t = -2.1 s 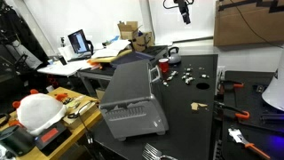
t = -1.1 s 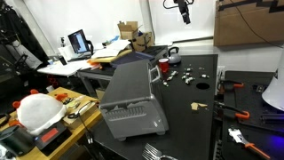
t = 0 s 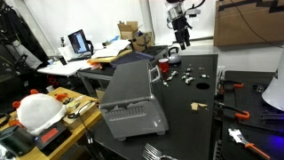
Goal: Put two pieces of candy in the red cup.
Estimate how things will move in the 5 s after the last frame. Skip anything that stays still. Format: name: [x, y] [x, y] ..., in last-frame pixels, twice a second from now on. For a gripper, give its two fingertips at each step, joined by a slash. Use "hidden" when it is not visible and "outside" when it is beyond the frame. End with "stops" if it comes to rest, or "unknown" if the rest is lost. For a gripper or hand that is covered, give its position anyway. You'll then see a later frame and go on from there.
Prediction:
gripper: [188, 46]/[184, 49] [189, 54]/[185, 60] [191, 63]/[186, 69] [188, 68]/[184, 75] [186, 69]/[181, 76] [186, 69]/[181, 75] [186, 70]/[181, 76] [188, 70]/[182, 76] [188, 73]/[182, 78] [186, 75]/[184, 77] [186, 76]/[185, 77]

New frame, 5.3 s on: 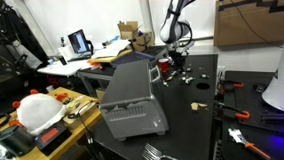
green and white wrapped candy: [183, 72] [176, 64] [170, 58] [165, 57] [163, 58] [161, 58] [159, 55] [160, 54] [162, 54] [162, 55] hidden
gripper: [183, 73]/[181, 74] [176, 64]/[174, 65] [169, 57]/[168, 58] [166, 52]/[164, 53] [164, 57]/[163, 58] [160, 57]/[159, 59] [157, 53]/[156, 55] [162, 51]/[161, 53] [163, 54]/[162, 55] [161, 53]/[159, 55] [163, 50]/[158, 57]

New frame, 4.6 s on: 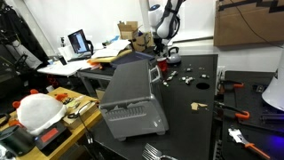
gripper: [162, 52]/[159, 56] [163, 51]/[158, 58] [164, 56]/[160, 62] [167, 55]/[165, 61] [165, 57]/[163, 63] [163, 57]/[161, 63] [162, 58]/[161, 63] [161, 61]/[160, 66] [164, 64]/[162, 68] [161, 66]/[160, 68] [163, 68]/[163, 68]

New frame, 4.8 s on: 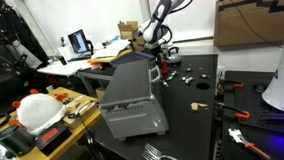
gripper: [161, 68]/[161, 68] [166, 67]/[166, 67] [166, 67]/[166, 67] [167, 66]/[166, 68] [166, 58]/[165, 63] [172, 50]/[169, 56] [183, 52]/[180, 58] [189, 55]/[186, 61] [194, 62]/[191, 68] [192, 65]/[189, 71] [189, 67]/[187, 71]

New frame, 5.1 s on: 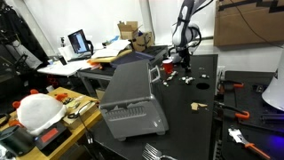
green and white wrapped candy: [188, 69] [186, 67] [181, 64] [175, 59] [170, 56] [166, 56] [166, 58] [166, 58] [166, 60] hidden hidden
gripper: [188, 67]/[187, 70] [184, 67]/[184, 67] [180, 63]/[180, 63] [173, 57]/[173, 57] [168, 54]/[168, 54] [164, 54]/[164, 54] [162, 57]/[162, 57] [162, 56]/[162, 56] [164, 54]/[162, 57] [163, 53]/[159, 58] [167, 47]/[162, 53]

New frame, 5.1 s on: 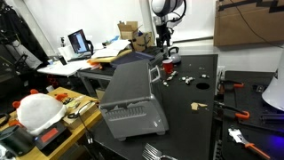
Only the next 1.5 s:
gripper: [168, 47]/[162, 52] [169, 44]/[163, 49] [168, 41]/[162, 45] [166, 37]/[161, 40]

